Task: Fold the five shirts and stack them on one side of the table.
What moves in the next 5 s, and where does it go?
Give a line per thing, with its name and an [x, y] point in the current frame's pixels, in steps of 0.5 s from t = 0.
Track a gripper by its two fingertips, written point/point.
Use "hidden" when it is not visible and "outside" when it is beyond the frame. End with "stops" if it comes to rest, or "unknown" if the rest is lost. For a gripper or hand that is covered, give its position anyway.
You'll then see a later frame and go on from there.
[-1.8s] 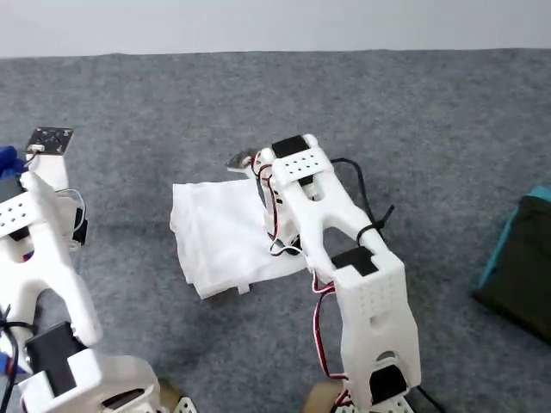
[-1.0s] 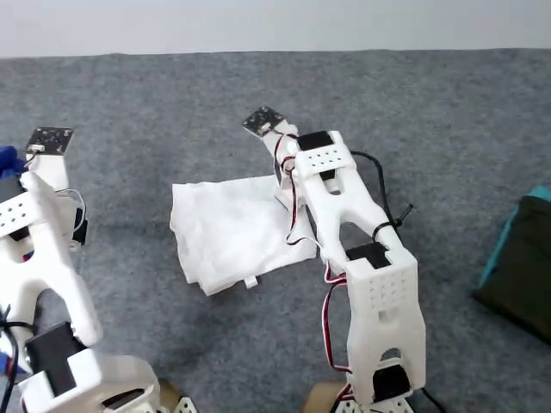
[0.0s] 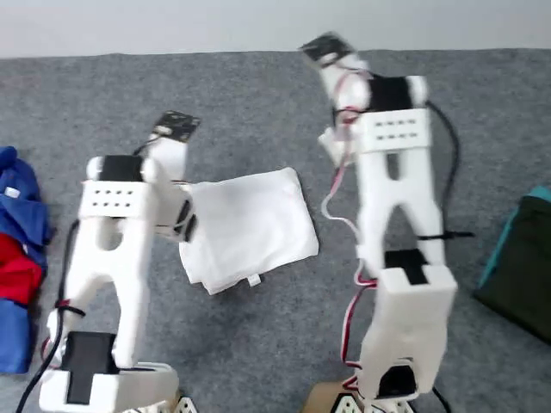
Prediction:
left gripper: [176, 249]/[170, 247] [188, 258]/[181, 256] [199, 267]/[193, 265] [197, 253]/[191, 250] [190, 250]/[183, 247] [182, 243]/[176, 240] [171, 239]/[164, 236] [128, 246]/[122, 244] [60, 263]/[53, 264] [25, 280]/[18, 282] [17, 285]/[10, 286]
right gripper: [349, 168]/[356, 163] [394, 192]/[401, 188] [439, 215]/[446, 213] [448, 220]/[455, 218] [437, 220]/[445, 217] [430, 220]/[437, 217] [428, 220]/[436, 216] [393, 214]/[402, 211] [312, 202]/[325, 200] [273, 206]/[300, 203] [265, 217]/[295, 214]

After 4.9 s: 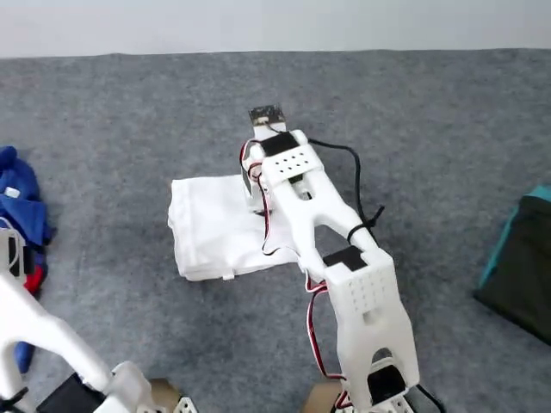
white folded shirt: [236, 225] [236, 226] [252, 218] [269, 209] [264, 206] [264, 206] [264, 206] [264, 206] [263, 204] [267, 195] [289, 175]
right gripper: [263, 217]/[297, 213] [270, 219]/[288, 215] [284, 205]/[296, 200] [297, 191]/[305, 184] [290, 187]/[298, 179] [291, 174]/[315, 164] [274, 184]/[326, 187] [247, 200]/[302, 212] [249, 203]/[296, 217] [275, 195]/[293, 199] [310, 163]/[319, 163]

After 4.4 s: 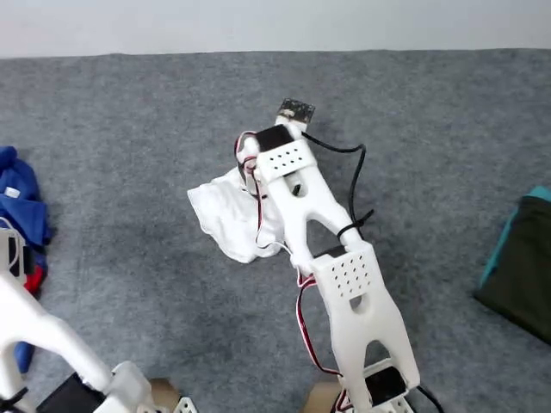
white folded shirt: [263, 200] [285, 179] [366, 174] [474, 210] [529, 243] [539, 253] stops
right gripper: [269, 201]/[288, 206] [303, 170]/[314, 170] [376, 168]/[386, 166] [479, 206]/[488, 203] [536, 244]/[542, 242] outside outside outside [526, 264]/[549, 272] [502, 268]/[543, 275] [498, 270]/[538, 277]

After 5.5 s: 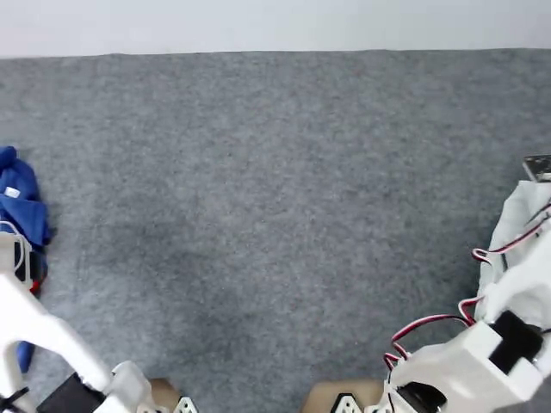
left gripper: [28, 288]/[21, 290] [28, 288]/[21, 290] [28, 288]/[21, 290] [29, 289]/[22, 291] [31, 291]/[24, 293] [33, 293]/[27, 294] [34, 293]/[28, 295] [34, 293]/[28, 295] [34, 293]/[28, 295] [34, 293]/[28, 295] [16, 279]/[9, 281]
right gripper: [506, 271]/[546, 277] [525, 269]/[549, 271] [520, 268]/[546, 263] [508, 272]/[539, 263] outside outside outside outside [490, 261]/[520, 270] [511, 248]/[539, 251] [491, 288]/[514, 288]

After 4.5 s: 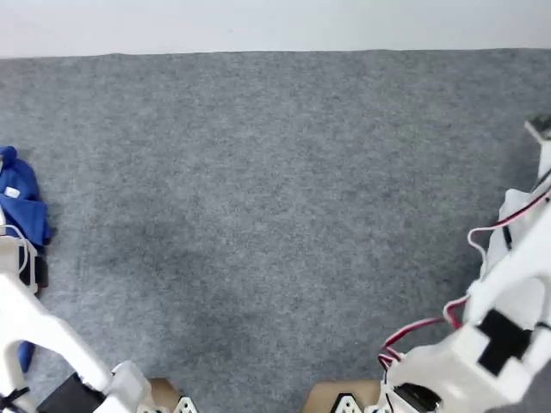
red shirt: [7, 268] [7, 268] [7, 268] [7, 268] [6, 267] [3, 254] [72, 222] [143, 250] [160, 260] [164, 262] [169, 264]
blue shirt with white print: [10, 256] [10, 256] [10, 256] [10, 256] [10, 256] [13, 252] [18, 231] [33, 238] [36, 241] stops
left gripper: [34, 293]/[28, 295] [16, 279]/[9, 281] [5, 267]/[0, 268] outside outside [4, 250]/[0, 251] [119, 182]/[88, 176] [200, 229]/[168, 212] [181, 248]/[150, 234] [141, 253]/[110, 244] [101, 257]/[70, 254]
right gripper: [511, 248]/[539, 251] [491, 288]/[514, 288] [478, 314]/[498, 313] [475, 318]/[495, 317] [476, 318]/[496, 317] [476, 318]/[496, 318] [476, 318]/[496, 318] [476, 318]/[496, 318] [474, 320]/[494, 319] [472, 322]/[492, 321] [470, 324]/[489, 323]

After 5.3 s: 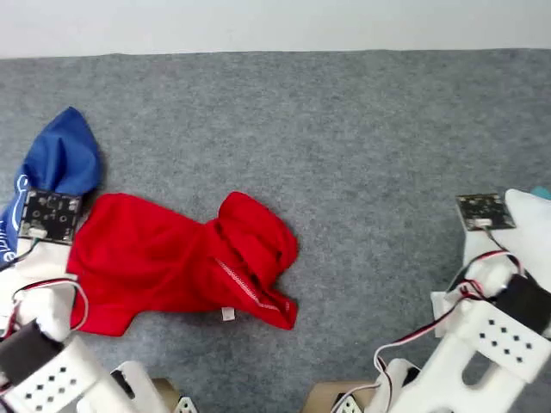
left gripper: [69, 284]/[45, 282] [60, 301]/[34, 299] [53, 297]/[26, 301] [55, 300]/[27, 307] [60, 305]/[33, 314] [66, 311]/[42, 319] [59, 303]/[45, 307] [55, 294]/[49, 294] [59, 296]/[53, 296] [50, 294]/[44, 295] [41, 293]/[35, 295]
right gripper: [459, 320]/[479, 318] [451, 318]/[471, 315] [451, 318]/[471, 315] [451, 318]/[471, 315] [451, 318]/[471, 315] [451, 318]/[471, 315] [451, 318]/[471, 315] [451, 318]/[471, 315] [423, 314]/[443, 308] [354, 301]/[373, 292] [284, 289]/[304, 275]

